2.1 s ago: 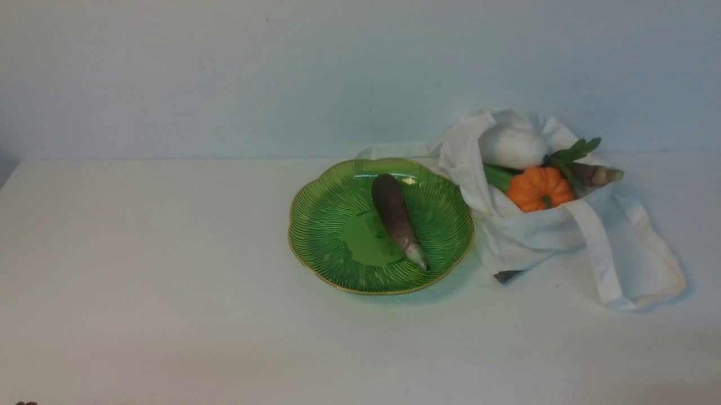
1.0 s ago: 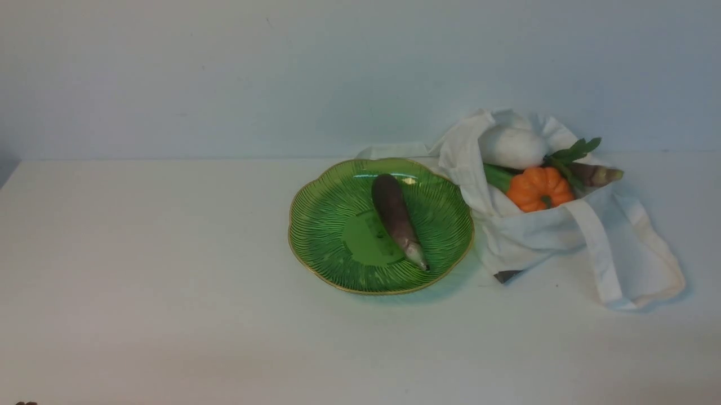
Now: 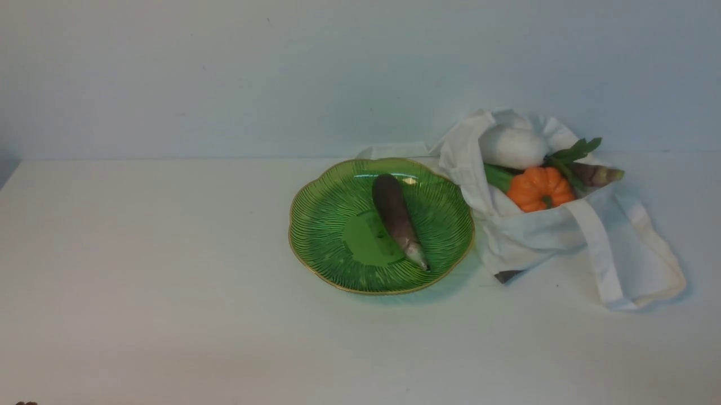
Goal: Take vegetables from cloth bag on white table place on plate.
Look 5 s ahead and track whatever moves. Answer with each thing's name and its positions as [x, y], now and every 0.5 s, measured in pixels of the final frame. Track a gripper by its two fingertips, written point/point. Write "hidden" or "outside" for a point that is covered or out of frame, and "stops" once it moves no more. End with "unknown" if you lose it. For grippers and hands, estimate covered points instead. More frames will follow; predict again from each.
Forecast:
white radish with green leaves: [523, 149] [523, 149] [523, 149] [523, 148] [524, 148] [538, 137] [603, 85] [507, 130] [476, 164] [444, 197] [420, 224]
purple eggplant: [397, 218] [397, 218] [397, 218] [397, 218] [397, 218] [397, 218] [397, 218] [397, 218] [391, 216] [386, 214] [383, 213]
robot's right gripper: outside outside [683, 196]/[685, 196] [553, 152]/[586, 150] [506, 155]/[545, 136] [512, 167]/[541, 151] [598, 99]/[639, 81] [491, 147]/[535, 146] [406, 210]/[444, 209] [396, 225]/[445, 225] [408, 140]/[463, 127]

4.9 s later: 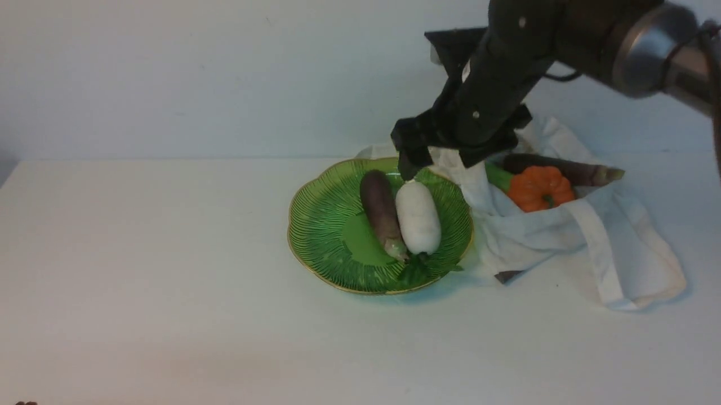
robot's right gripper: [404, 172]/[460, 161] [487, 29]/[520, 21] outside outside outside outside outside outside outside stops

